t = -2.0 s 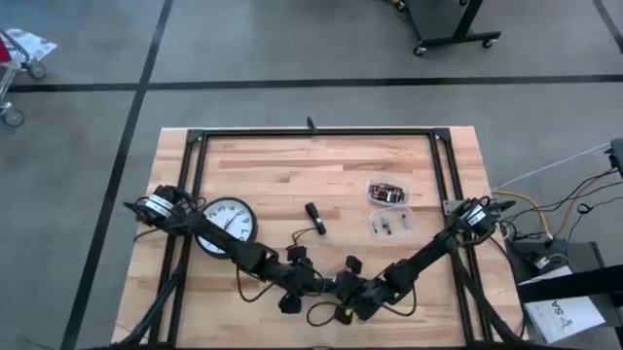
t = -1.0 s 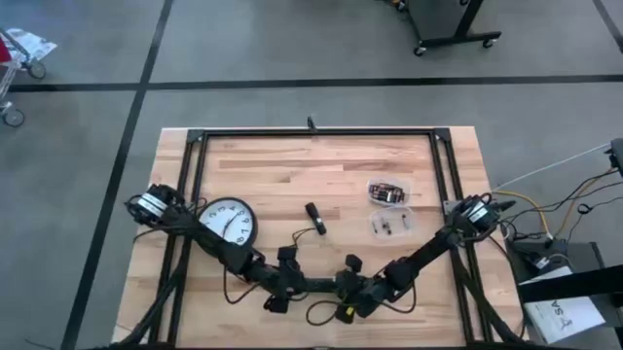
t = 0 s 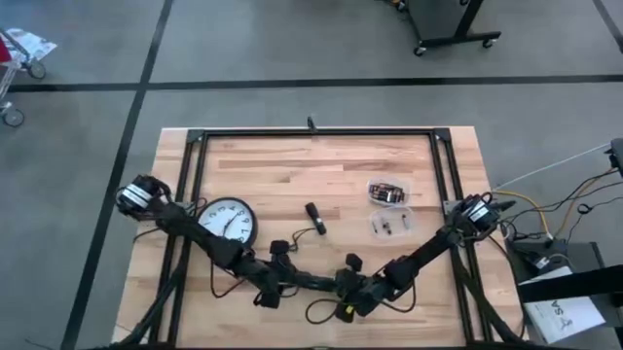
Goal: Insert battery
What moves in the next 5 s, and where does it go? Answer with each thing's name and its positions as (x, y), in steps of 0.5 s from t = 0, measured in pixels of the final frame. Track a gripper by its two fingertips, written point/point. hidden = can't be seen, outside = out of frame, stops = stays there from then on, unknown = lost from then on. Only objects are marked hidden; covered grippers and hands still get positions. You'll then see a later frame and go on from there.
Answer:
left gripper: (306, 277)/(304, 285) (295, 275)/(292, 283) (295, 270)/(292, 278) (294, 282)/(291, 290) (305, 278)/(301, 285) (315, 274)/(311, 281) (326, 269)/(320, 276) (324, 271)/(319, 278) (323, 273)/(318, 280) (323, 274)/(319, 282) (328, 275)/(325, 283)
right gripper: (325, 280)/(322, 288) (323, 280)/(320, 288) (321, 279)/(318, 287) (321, 279)/(318, 287) (325, 278)/(322, 286) (330, 277)/(325, 286) (334, 276)/(329, 285) (344, 272)/(339, 281) (355, 268)/(349, 277) (365, 258)/(359, 265) (374, 228)/(367, 233)

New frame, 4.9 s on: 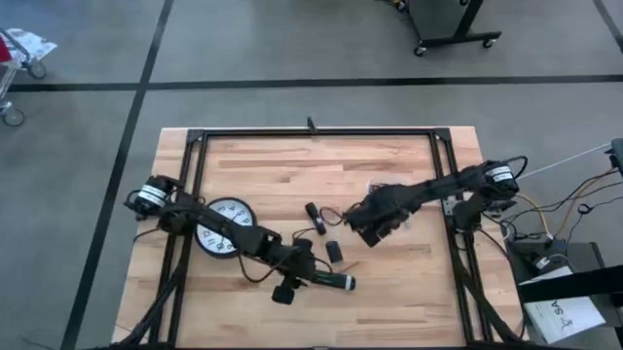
small battery: hidden (387, 228) (388, 228) (392, 228) (400, 227) hidden hidden hidden hidden hidden hidden
left gripper: (328, 275)/(325, 283) (328, 275)/(325, 283) (328, 275)/(325, 283) (328, 275)/(325, 283) (328, 275)/(325, 283) (329, 276)/(326, 284) (324, 275)/(321, 285) (316, 276)/(312, 289) (317, 272)/(313, 286) (321, 272)/(318, 285) (324, 271)/(321, 284)
right gripper: (373, 229)/(366, 234) (380, 223)/(371, 227) (378, 224)/(371, 228) (379, 225)/(373, 228) (383, 225)/(379, 228) (352, 252)/(349, 256) (327, 269)/(324, 273) (317, 273)/(315, 277) stops

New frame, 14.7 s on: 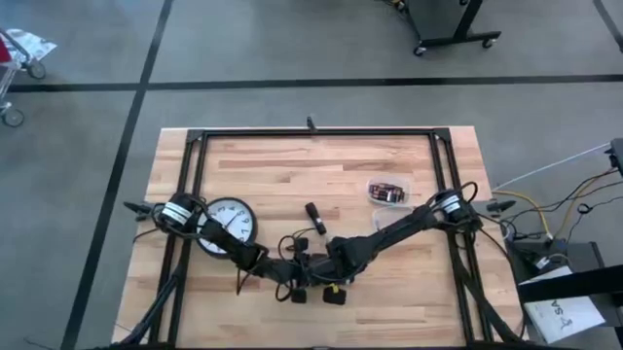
right gripper: (317, 272)/(316, 276) (317, 272)/(316, 276) (317, 271)/(316, 275) (317, 270)/(316, 274) (316, 270)/(315, 274) (318, 269)/(315, 273) (319, 268)/(316, 272) (319, 268)/(316, 272) (330, 261)/(327, 265) (368, 232)/(364, 238) (391, 220)/(385, 228)

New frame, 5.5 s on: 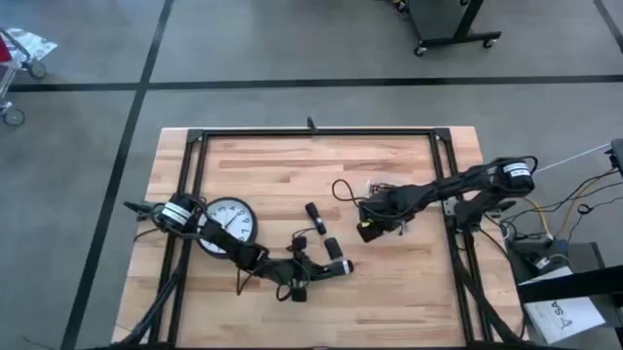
left gripper: (325, 267)/(326, 277) (325, 267)/(325, 277) (322, 266)/(323, 278) (310, 277)/(313, 288) (309, 274)/(311, 286) (318, 269)/(319, 282) stops
right gripper: (393, 224)/(386, 231) (391, 225)/(386, 232) (383, 225)/(379, 230) (346, 252)/(343, 256) (320, 271)/(319, 275) stops

